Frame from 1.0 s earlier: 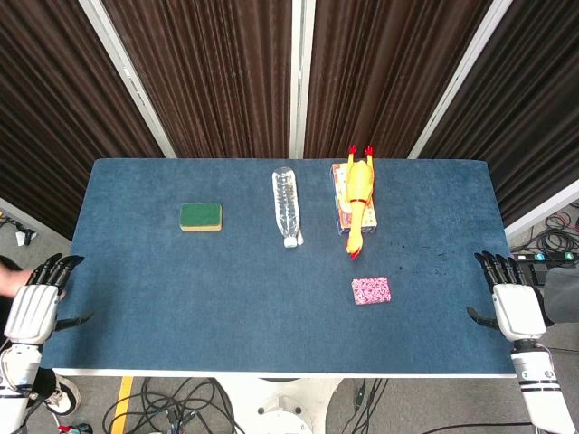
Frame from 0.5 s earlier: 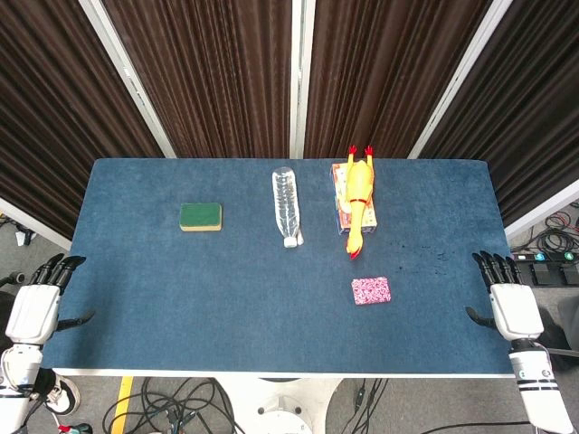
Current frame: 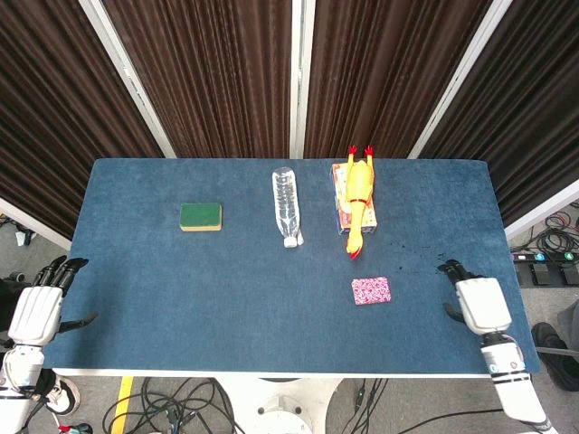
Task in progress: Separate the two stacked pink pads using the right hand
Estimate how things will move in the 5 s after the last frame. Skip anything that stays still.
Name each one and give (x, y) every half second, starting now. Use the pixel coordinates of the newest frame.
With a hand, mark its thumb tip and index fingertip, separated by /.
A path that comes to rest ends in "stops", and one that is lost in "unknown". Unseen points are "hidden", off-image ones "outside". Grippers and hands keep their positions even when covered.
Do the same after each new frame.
pink patterned pad: (371, 290) (371, 290) (371, 290) (371, 290) (371, 290) (371, 290) (368, 290) (357, 290) (323, 295) (308, 296) (309, 295)
left robot hand: (98, 314)/(89, 260) (90, 315)/(80, 261) (86, 315)/(76, 261) (84, 314)/(73, 261) (82, 314)/(71, 261) (81, 315)/(70, 262) (82, 315)/(70, 262) (82, 315)/(70, 262) (78, 316)/(65, 262) stops
right robot hand: (444, 304)/(438, 267) (404, 309)/(391, 275) (383, 304)/(368, 269) (376, 304)/(360, 271) (376, 304)/(361, 274) (375, 303)/(361, 274) (374, 302)/(360, 273) (363, 303)/(349, 273) (330, 308)/(313, 279) (315, 309)/(296, 278) (325, 306)/(303, 271)

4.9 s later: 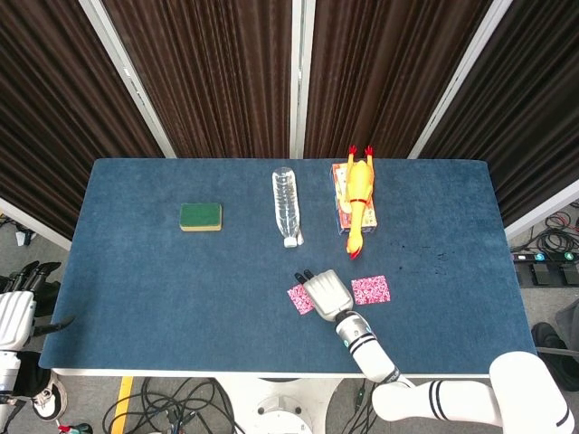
pink patterned pad: (371, 290) (371, 290) (371, 290) (371, 290) (371, 290) (371, 290) (369, 289) (360, 297) (350, 321) (345, 328) (346, 329)
right robot hand: (317, 310)/(295, 275) (356, 290)/(337, 256) (380, 301)/(360, 263) (382, 305)/(363, 271) (377, 305)/(358, 273) (374, 304)/(356, 273) (374, 303)/(356, 272) (366, 311)/(347, 280) (356, 335)/(333, 305) (351, 342)/(326, 312) (353, 343)/(323, 308)

